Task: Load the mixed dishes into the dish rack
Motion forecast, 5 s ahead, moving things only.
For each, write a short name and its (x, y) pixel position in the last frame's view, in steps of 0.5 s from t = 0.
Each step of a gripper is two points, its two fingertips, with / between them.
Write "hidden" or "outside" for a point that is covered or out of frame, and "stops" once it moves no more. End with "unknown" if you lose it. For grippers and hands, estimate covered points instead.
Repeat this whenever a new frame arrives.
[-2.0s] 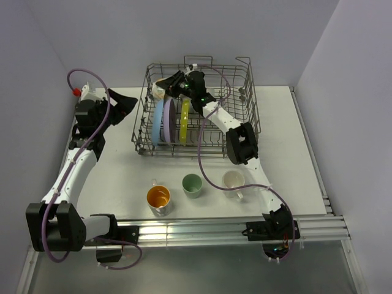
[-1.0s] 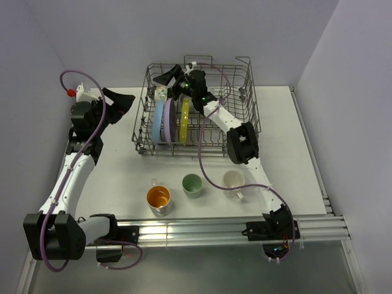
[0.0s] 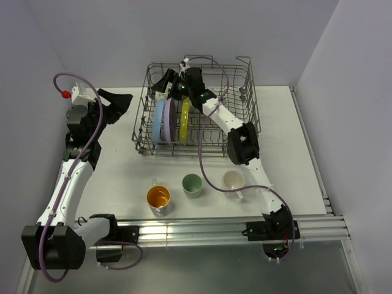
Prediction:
pale green cup: (192, 186) (192, 186) (192, 186) (192, 186) (192, 186) (192, 186) (192, 186) (192, 186) (192, 186) (190, 177) (184, 137)
robot's left gripper: (120, 105)/(130, 95) (118, 105)/(129, 96) (116, 107)/(128, 99) (116, 114)/(132, 112) (116, 130)/(133, 130) (111, 147)/(126, 142) (110, 153)/(125, 149) (112, 155)/(127, 150) (111, 153)/(127, 149) (117, 143)/(131, 147) (129, 117)/(139, 132)
robot's right gripper: (152, 88)/(164, 94) (154, 86)/(167, 89) (160, 74)/(172, 72) (190, 81)/(199, 61) (220, 155)/(215, 128) (218, 208)/(203, 188) (198, 197)/(190, 181) (196, 197)/(190, 184) (195, 196)/(194, 193) (191, 184)/(191, 184) (191, 141)/(191, 141)

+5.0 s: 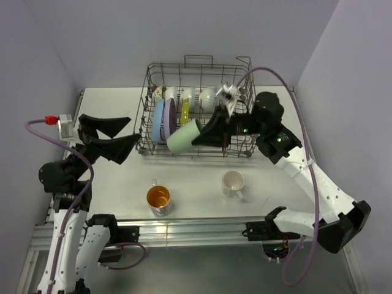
pale green cup: (184, 137) (178, 96) (178, 96) (178, 96) (178, 96) (178, 96) (178, 97) (175, 97) (174, 90) (194, 63) (219, 76)
robot's left gripper: (129, 117)/(139, 132) (155, 103)/(163, 127) (154, 89)/(166, 110) (161, 90)/(170, 113) (166, 89)/(174, 109) (169, 90)/(176, 107) (171, 89)/(176, 104) (168, 92)/(173, 106) (159, 87)/(167, 100) (183, 56)/(193, 59) (220, 77)/(232, 79)
robot's right gripper: (191, 141)/(191, 141) (186, 93)/(186, 93) (194, 89)/(194, 89) (189, 92)/(189, 92) (188, 94)/(188, 94) (187, 95)/(187, 95) (188, 93)/(186, 93) (191, 96)/(182, 96) (202, 97)/(200, 93) (232, 82)/(243, 74) (258, 91)/(275, 86)

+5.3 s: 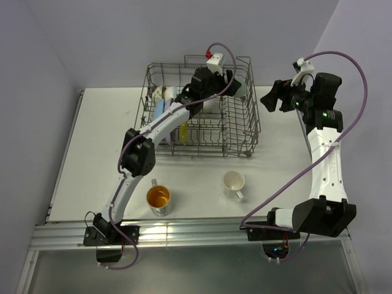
pale green cup: (235, 86) (237, 93) (237, 97) (237, 99) (238, 102) (238, 103) stops
robot's left gripper: (227, 81)/(240, 84) (230, 86)/(243, 90) (231, 87)/(244, 93) (231, 93)/(244, 100) (232, 95)/(244, 103) (232, 98)/(244, 106) (232, 98)/(244, 105) (232, 99)/(244, 105) (231, 98)/(245, 106) (231, 99)/(246, 108) (228, 97)/(244, 105)
robot's right gripper: (262, 99)/(278, 96) (261, 102)/(277, 101) (259, 104)/(274, 103) (259, 104)/(273, 104) (257, 106)/(271, 106) stops

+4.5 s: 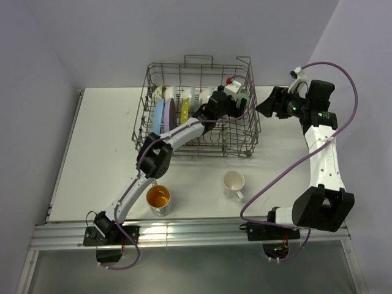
white mug with lettering: (233, 184) (233, 184) (233, 184) (233, 184) (233, 184) (233, 184) (233, 184) (232, 184) (223, 177) (209, 139) (203, 102)
robot's left gripper: (230, 100)/(246, 108) (228, 94)/(245, 103) (226, 75)/(245, 85) (181, 62)/(204, 70) (141, 120)/(159, 122) (137, 130)/(154, 131) (137, 131)/(154, 131) (137, 131)/(154, 131) (144, 127)/(159, 130) (149, 118)/(165, 129) (166, 103)/(183, 128)
robot's right gripper: (257, 107)/(270, 108) (256, 107)/(270, 105) (258, 103)/(273, 96) (224, 123)/(232, 100) (235, 199)/(229, 179) (234, 199)/(230, 183) (230, 198)/(230, 188) (228, 194)/(228, 193) (217, 185)/(218, 183) (204, 145)/(205, 144) (206, 95)/(206, 95)

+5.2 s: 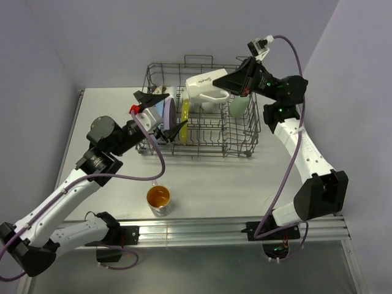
white mug with lettering: (208, 86) (228, 61) (229, 58) (217, 62) (215, 62) (212, 62) (210, 64) (208, 63) (206, 64) (205, 67) (204, 70)
robot's left gripper: (168, 94)/(186, 118) (175, 68)/(189, 76) (178, 58)/(176, 50) (191, 58)/(188, 47) (196, 56)/(188, 47) (195, 55)/(188, 46) (200, 61)/(196, 50) (204, 64)/(199, 52) (205, 64)/(199, 52) (204, 67)/(199, 56) (205, 69)/(200, 59)
robot's right gripper: (213, 81)/(213, 81) (235, 58)/(234, 58) (231, 63)/(231, 62) (217, 72)/(217, 70) (211, 73)/(212, 71) (207, 72)/(208, 70) (204, 73)/(206, 71) (203, 71)/(204, 69) (201, 73)/(202, 71) (201, 76)/(202, 74) (201, 78)/(202, 76)

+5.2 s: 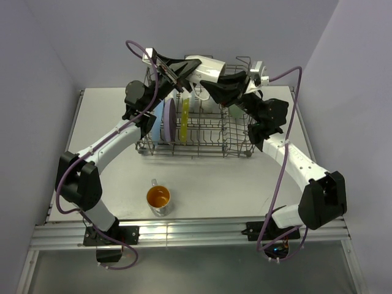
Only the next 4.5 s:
white mug with lettering: (204, 72) (202, 74) (195, 75) (210, 80) (224, 88) (231, 107) (235, 114) (236, 116) stops
robot's left gripper: (204, 71)/(199, 60) (202, 73)/(199, 62) (193, 74)/(192, 63) (198, 70)/(204, 62) (216, 85)/(229, 81) (224, 100)/(239, 100) (229, 107)/(244, 109) (231, 105)/(246, 109) (233, 106)/(248, 112) (235, 105)/(250, 113)
robot's right gripper: (201, 80)/(203, 76) (198, 86)/(206, 71) (209, 94)/(217, 78) (245, 77)/(255, 67) (262, 70)/(272, 64) (262, 72)/(272, 68) (262, 72)/(272, 69) (261, 74)/(271, 71) (261, 75)/(270, 73) (260, 76)/(269, 74)

